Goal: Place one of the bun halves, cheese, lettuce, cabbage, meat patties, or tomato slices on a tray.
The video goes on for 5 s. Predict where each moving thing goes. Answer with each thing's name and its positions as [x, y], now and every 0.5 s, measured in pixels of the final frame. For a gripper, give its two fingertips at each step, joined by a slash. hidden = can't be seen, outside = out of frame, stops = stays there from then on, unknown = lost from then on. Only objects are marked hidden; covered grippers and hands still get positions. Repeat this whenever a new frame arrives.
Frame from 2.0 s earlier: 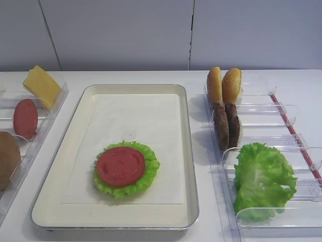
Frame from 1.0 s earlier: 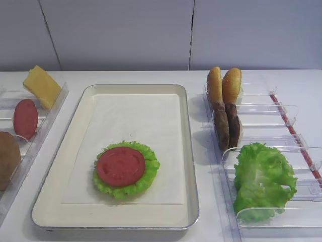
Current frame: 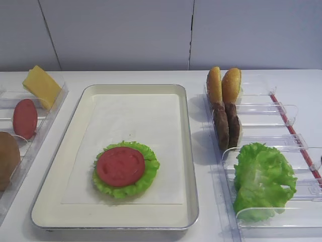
brown meat patty: [221, 126] [221, 126] [221, 126] [221, 126] [221, 126] [221, 126] [221, 126] [221, 126] [221, 126] [222, 126] [217, 113]
robot's right gripper: outside [277, 141]/[299, 138] [255, 81]/[277, 84] [205, 100]/[232, 93] [197, 105]/[224, 102] [198, 105]/[225, 102] [202, 105]/[229, 103] [197, 108]/[223, 107] [203, 115]/[220, 114] [215, 115]/[224, 114] [217, 104]/[226, 103]

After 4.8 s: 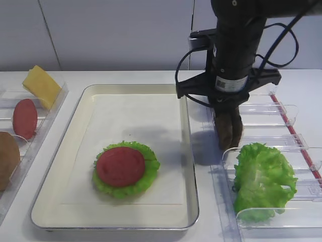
brown meat patty: [223, 126] [207, 97] [181, 125] [155, 152] [121, 150] [109, 147] [113, 149] [117, 154] [120, 159] [124, 163] [124, 163]
robot's right gripper: [216, 114]/[226, 113] [200, 81]/[209, 80] [174, 71]/[184, 71] [158, 127]/[168, 128] [117, 125]/[126, 128] [108, 134]/[115, 138] [116, 134]/[123, 139] [121, 136]/[128, 140] [124, 142]/[131, 146] [118, 142]/[142, 154] [126, 140]/[150, 143]

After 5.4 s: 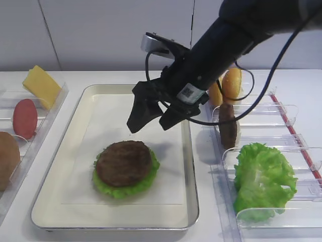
robot's right gripper: [133, 127]/[157, 127] [186, 96]/[210, 84] [221, 41]/[252, 31] [276, 14]/[309, 6] outside outside stops

